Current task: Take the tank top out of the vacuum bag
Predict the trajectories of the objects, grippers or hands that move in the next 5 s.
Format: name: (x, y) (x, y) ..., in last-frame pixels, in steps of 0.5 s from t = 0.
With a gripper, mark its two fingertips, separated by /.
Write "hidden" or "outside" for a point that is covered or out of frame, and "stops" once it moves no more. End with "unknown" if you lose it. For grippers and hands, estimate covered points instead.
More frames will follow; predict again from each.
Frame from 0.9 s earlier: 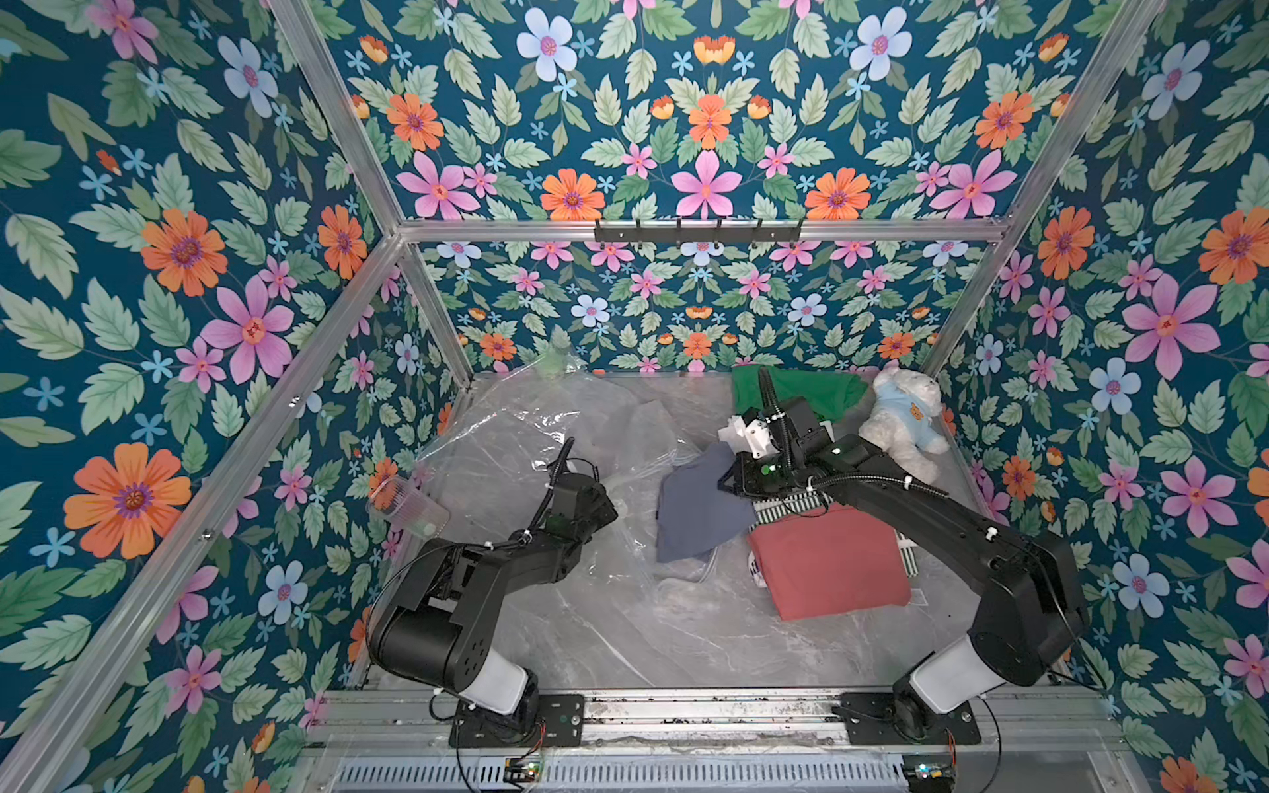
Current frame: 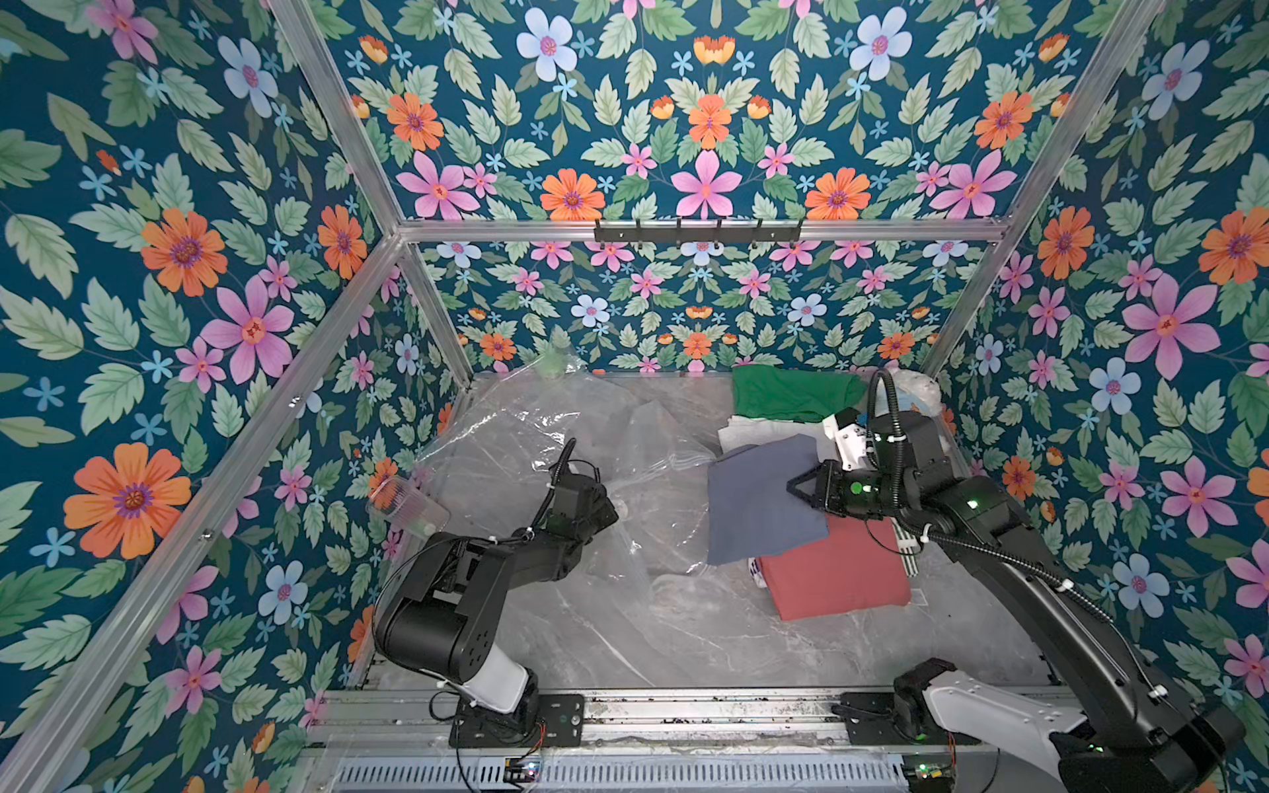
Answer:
blue-grey tank top: (763, 500) (786, 506) (787, 509) (795, 523) (805, 539) (813, 553) stops
robot's left gripper: (602, 503)/(603, 503) (604, 503)/(604, 503) (603, 505)/(604, 504) (604, 504)/(605, 503) (604, 504)/(605, 503) (604, 502)/(605, 502) (606, 501)/(607, 500) (606, 482)/(630, 471) (586, 456)/(628, 447) (526, 483)/(577, 478) (500, 490)/(549, 483)
robot's right gripper: (788, 486)/(790, 487) (810, 497)/(813, 498) (769, 468)/(771, 469) (808, 502)/(811, 504) (842, 533)/(844, 534) (862, 564)/(865, 565) (853, 528)/(897, 549) (866, 522)/(906, 547) (865, 505)/(908, 528) (877, 513)/(928, 529) (875, 497)/(924, 513)

